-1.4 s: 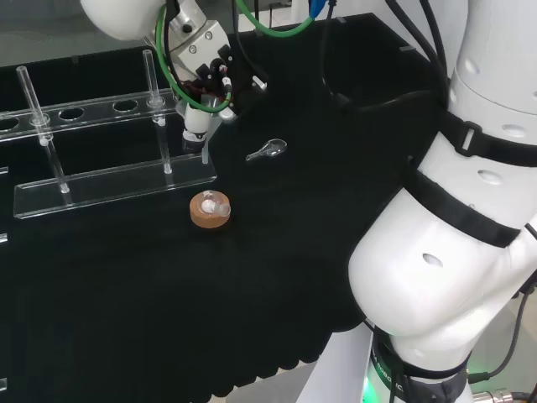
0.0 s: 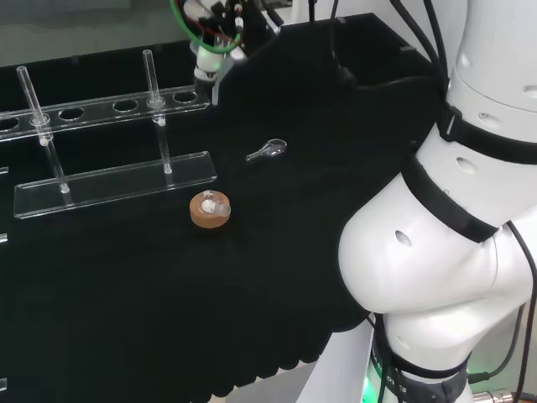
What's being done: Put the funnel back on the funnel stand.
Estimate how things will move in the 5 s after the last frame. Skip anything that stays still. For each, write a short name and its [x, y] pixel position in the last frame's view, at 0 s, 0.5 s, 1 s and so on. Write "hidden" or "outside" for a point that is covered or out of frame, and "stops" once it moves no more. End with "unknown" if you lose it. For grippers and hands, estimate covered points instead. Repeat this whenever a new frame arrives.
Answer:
clear plastic funnel: [216, 67] [197, 41] [195, 43] [191, 50] [188, 56] [187, 62] [188, 74] [189, 82] [186, 89] stops
robot's hand: [212, 69] [194, 36] [192, 46] [189, 54] [186, 60] [183, 67] [185, 79] [185, 83] [175, 72] [172, 55] [204, 42]

